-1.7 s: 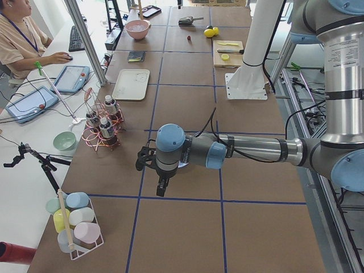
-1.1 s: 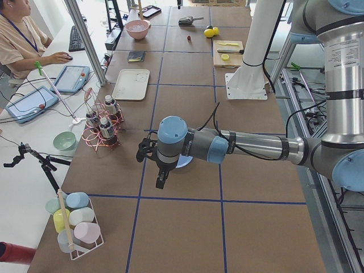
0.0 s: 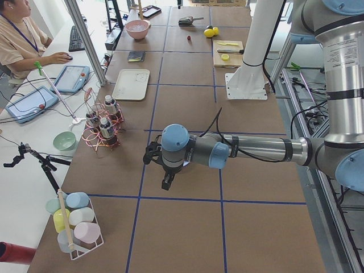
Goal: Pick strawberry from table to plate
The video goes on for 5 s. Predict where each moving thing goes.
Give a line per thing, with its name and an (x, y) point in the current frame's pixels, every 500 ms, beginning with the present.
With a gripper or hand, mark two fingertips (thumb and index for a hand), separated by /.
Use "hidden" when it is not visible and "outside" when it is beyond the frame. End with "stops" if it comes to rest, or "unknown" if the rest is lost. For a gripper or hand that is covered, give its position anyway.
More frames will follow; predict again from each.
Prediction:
blue plate: (177, 152) (177, 152) (177, 152) (177, 152) (177, 152) (177, 152) (176, 142) (175, 124) (175, 105) (180, 89) (185, 82)
robot's left gripper: (168, 185)/(176, 167) (167, 181)/(175, 164) (164, 173)/(170, 158) (165, 173)/(171, 160) (166, 172)/(171, 162) (168, 171)/(172, 163) (169, 165)/(170, 163) (171, 146)/(171, 145) (168, 119)/(169, 118) (180, 95)/(180, 95) (185, 92)/(185, 91)

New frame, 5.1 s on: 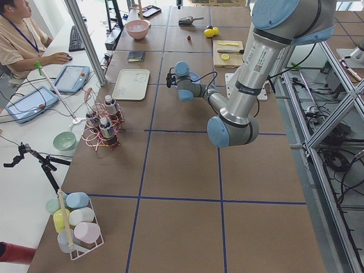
hand in image (person's right) on the left: (65, 55)/(72, 57) (62, 52)/(68, 55) (54, 48)/(58, 50) (32, 40)/(33, 39) (11, 32)/(8, 28) outside outside outside outside outside (11, 31)/(9, 29)
robot's left gripper: (185, 92)/(185, 91) (184, 93)/(184, 92) (184, 93)/(184, 92) (184, 93)/(184, 92) (184, 93)/(184, 92) (184, 93)/(184, 93) (184, 95)/(184, 90) (181, 92)/(182, 83) (180, 87)/(181, 77) stops
robot's right gripper: (179, 11)/(178, 8) (179, 11)/(178, 8) (179, 11)/(178, 8) (179, 11)/(178, 8) (179, 11)/(178, 8) (179, 11)/(178, 8) (179, 11)/(178, 8) (179, 12)/(178, 10) (180, 22)/(180, 19) (184, 34)/(184, 30) (188, 40)/(188, 35)

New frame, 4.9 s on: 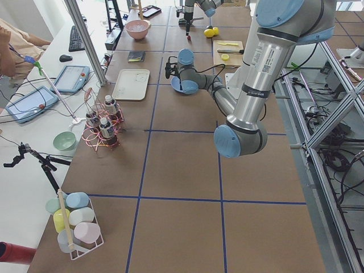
hand in image (person's right) on the left: (6, 31)/(1, 27) (25, 32)/(29, 32) (30, 33)/(35, 35) (29, 30)/(33, 33) (9, 8)/(5, 3) outside outside outside outside outside outside
robot's left gripper: (182, 89)/(182, 78) (181, 89)/(182, 78) (181, 89)/(182, 78) (181, 90)/(182, 79) (180, 88)/(181, 77) (173, 91)/(174, 79) (167, 101)/(170, 89) (164, 108)/(168, 93) stops
robot's right gripper: (187, 38)/(187, 33) (190, 42)/(189, 37) (189, 42)/(189, 40) (188, 41)/(188, 39) (185, 40)/(185, 39) (182, 51)/(182, 51) (184, 69)/(186, 68) (184, 81)/(185, 80) (184, 85)/(186, 83) stops

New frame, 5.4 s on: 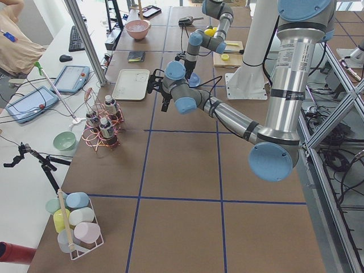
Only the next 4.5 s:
robot's left gripper: (164, 110)/(167, 95) (163, 111)/(167, 96) (159, 127)/(165, 112) (150, 153)/(161, 139) (144, 173)/(156, 157) (157, 183)/(165, 164) (163, 188)/(170, 169) (159, 188)/(167, 169) (157, 186)/(165, 167) (157, 186)/(166, 167)
robot's right gripper: (183, 86)/(188, 80) (180, 72)/(184, 67) (179, 50)/(182, 45) (178, 25)/(178, 20) (181, 11)/(179, 6) (182, 8)/(180, 4) stops

